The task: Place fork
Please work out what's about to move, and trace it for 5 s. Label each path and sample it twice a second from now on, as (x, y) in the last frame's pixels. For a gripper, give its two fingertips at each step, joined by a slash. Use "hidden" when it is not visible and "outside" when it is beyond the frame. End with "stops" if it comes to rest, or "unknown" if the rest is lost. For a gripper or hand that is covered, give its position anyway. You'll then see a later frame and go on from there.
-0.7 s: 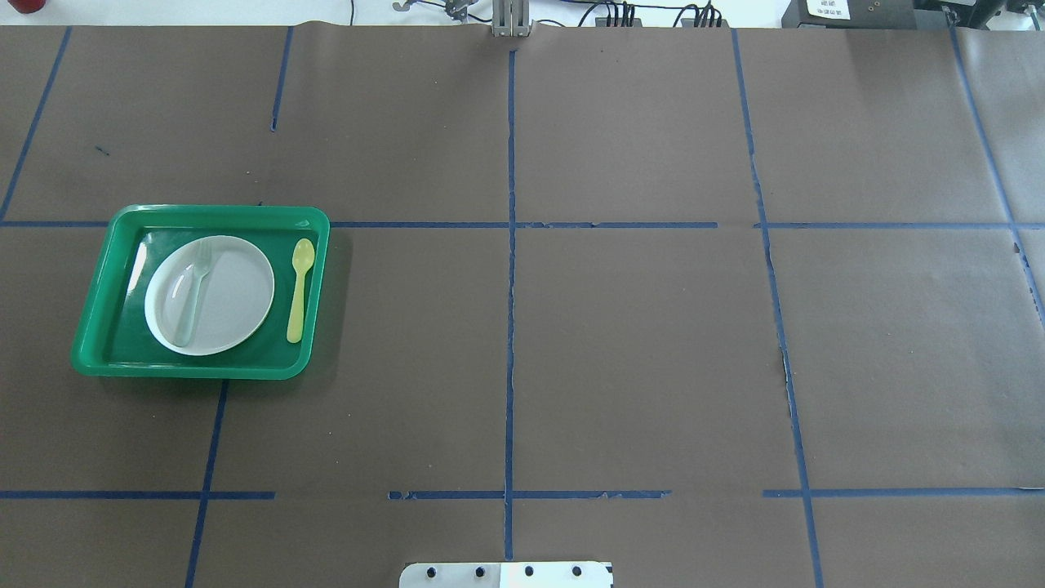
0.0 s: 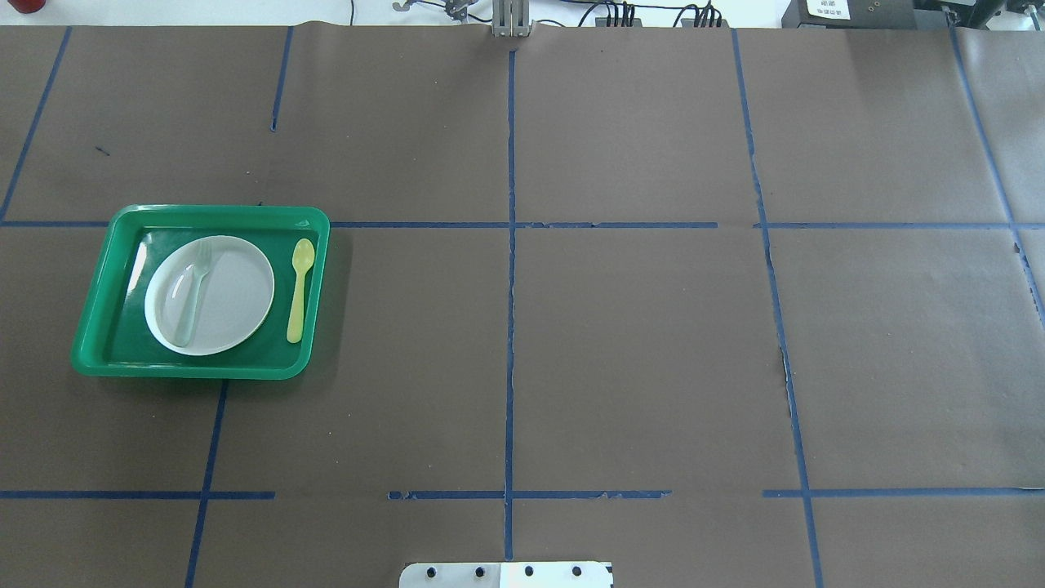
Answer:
pale green plastic fork: (194, 294) (194, 294) (194, 294) (194, 294) (194, 294) (193, 295) (192, 295) (182, 293) (159, 285) (136, 277) (134, 276)
black robot gripper: outside outside outside (151, 268)/(156, 251) (199, 290)/(204, 268) (198, 295)/(203, 278) (197, 300)/(202, 287) (187, 301)/(192, 289) (163, 292)/(168, 281) (140, 284)/(144, 273) (137, 275)/(142, 255)

